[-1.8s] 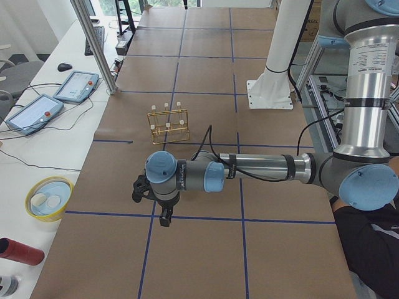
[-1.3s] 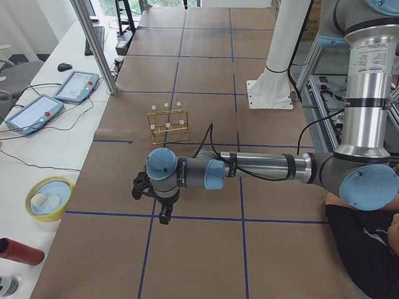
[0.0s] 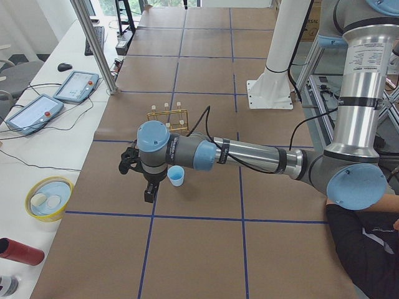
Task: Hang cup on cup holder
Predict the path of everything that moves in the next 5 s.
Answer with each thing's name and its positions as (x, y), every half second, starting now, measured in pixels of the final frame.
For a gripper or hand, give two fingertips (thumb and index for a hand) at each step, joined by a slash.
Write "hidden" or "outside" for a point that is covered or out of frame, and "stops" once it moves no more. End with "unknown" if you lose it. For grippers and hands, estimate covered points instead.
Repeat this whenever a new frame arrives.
robot's left gripper: (153, 199)/(160, 177) (144, 189)/(154, 168) (140, 177)/(147, 156) (149, 164)/(153, 145) (157, 161)/(161, 143) (162, 158)/(166, 140) (168, 159)/(170, 142) (173, 170)/(172, 153) (177, 172)/(177, 156) (181, 177)/(180, 162) (181, 180)/(180, 164)

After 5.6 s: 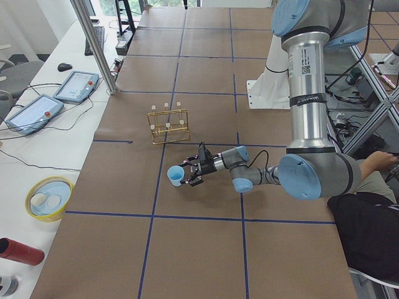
light blue cup: (176, 176) (176, 176) (176, 177) (176, 177) (176, 178) (175, 177) (175, 175) (175, 164) (175, 153) (175, 149) (176, 148)
person's hand: (397, 161)/(398, 158) outside outside (353, 203)/(348, 197) (359, 207)/(352, 201) (360, 208)/(353, 201) (360, 207)/(353, 200) (360, 207)/(353, 200) (360, 206)/(352, 199) (361, 203)/(354, 196) (363, 199)/(358, 191)
robot's left gripper: (180, 182)/(179, 167) (180, 184)/(179, 169) (179, 184)/(177, 169) (176, 189)/(174, 173) (174, 188)/(172, 172) (173, 189)/(171, 173) (171, 186)/(169, 175) (169, 180)/(168, 169) (170, 163)/(171, 152) (170, 154)/(173, 143) (171, 151)/(175, 142)

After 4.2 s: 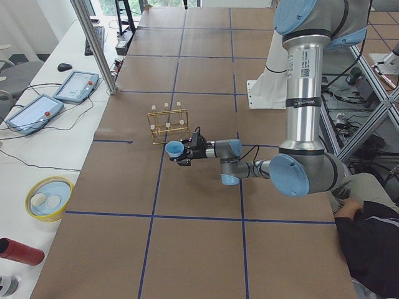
light blue cup: (175, 149) (176, 149) (177, 148) (177, 146) (176, 142) (176, 138) (174, 133) (173, 127) (175, 123) (179, 121) (182, 118)
person's hand: (360, 206)/(352, 199) (362, 202)/(356, 194) (364, 197)/(359, 190) (365, 194)/(362, 186) outside outside outside outside (340, 179)/(337, 174) (339, 175)/(336, 170) (337, 171)/(335, 167)
robot's left gripper: (170, 159)/(172, 147) (170, 151)/(173, 140) (171, 151)/(175, 143) (168, 150)/(173, 149) (168, 142)/(172, 146) (167, 138)/(170, 144) (168, 128)/(169, 138) (167, 120)/(167, 135) (164, 116)/(164, 130) (169, 119)/(170, 132) (176, 113)/(177, 125)

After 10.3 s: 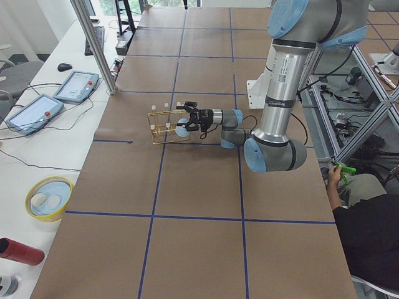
robot's left gripper: (176, 109)/(177, 124) (175, 102)/(176, 118) (173, 94)/(173, 109) (173, 83)/(171, 99) (174, 77)/(172, 94) (175, 72)/(172, 89) (176, 71)/(172, 90) (172, 78)/(170, 98) (166, 92)/(165, 109) (156, 115)/(165, 127) (146, 148)/(161, 158)

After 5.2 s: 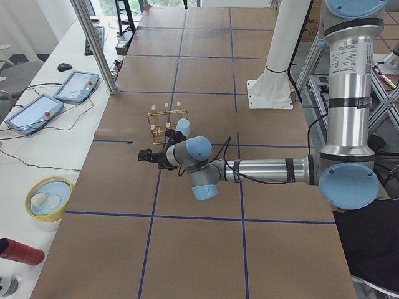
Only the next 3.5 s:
robot's left gripper: (140, 159)/(158, 167) (130, 185)/(152, 185) (139, 201)/(155, 186) (152, 207)/(159, 185) (159, 210)/(162, 188) (156, 207)/(162, 185) (156, 210)/(164, 189) (159, 215)/(166, 193)

